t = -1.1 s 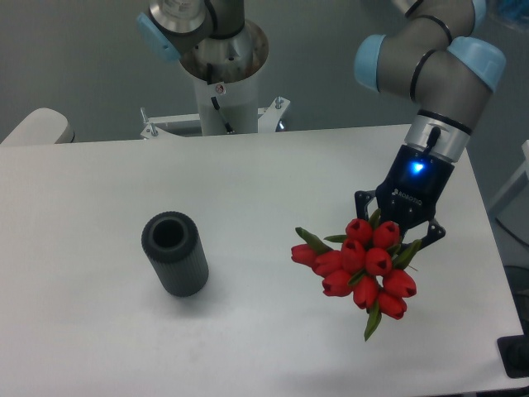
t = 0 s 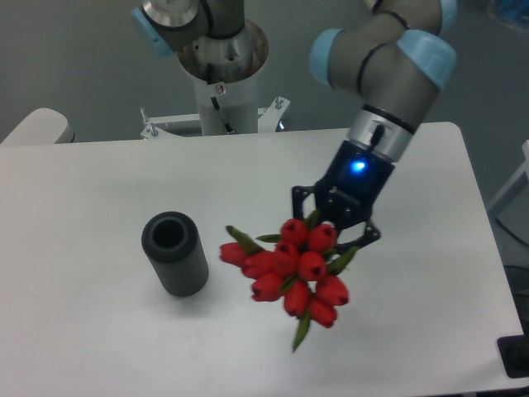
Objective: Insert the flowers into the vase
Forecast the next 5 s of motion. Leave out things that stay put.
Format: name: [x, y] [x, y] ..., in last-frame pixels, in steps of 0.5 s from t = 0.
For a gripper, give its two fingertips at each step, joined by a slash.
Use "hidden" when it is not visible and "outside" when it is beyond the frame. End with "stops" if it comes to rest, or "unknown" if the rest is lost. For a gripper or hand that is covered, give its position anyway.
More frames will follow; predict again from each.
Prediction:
red tulip bouquet: [292, 270] [223, 255] [179, 212] [154, 193] [134, 183] [116, 175] [118, 185] [119, 196] [121, 207] [143, 220] [143, 224]
gripper: [314, 272]/[299, 264] [242, 270]/[228, 260] [199, 233]/[189, 224] [158, 208]/[149, 197] [144, 201]/[135, 191] [138, 207]/[130, 197] [140, 214]/[133, 204] [137, 228]/[130, 217] [143, 235]/[136, 222] [155, 242]/[137, 215] [171, 248]/[142, 205]

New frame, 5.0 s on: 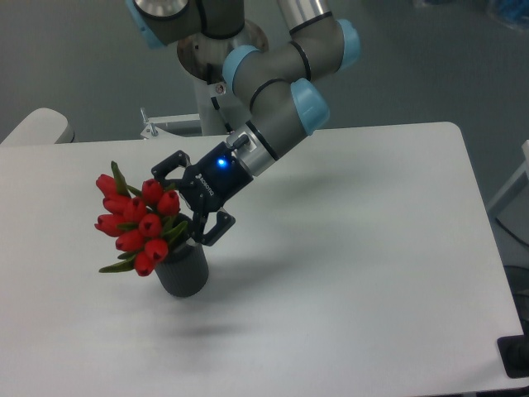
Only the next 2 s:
gripper: [171, 248]/[142, 205] [189, 249]/[159, 210] [257, 249]/[218, 216] [356, 255]/[308, 230] [435, 269]/[383, 247]

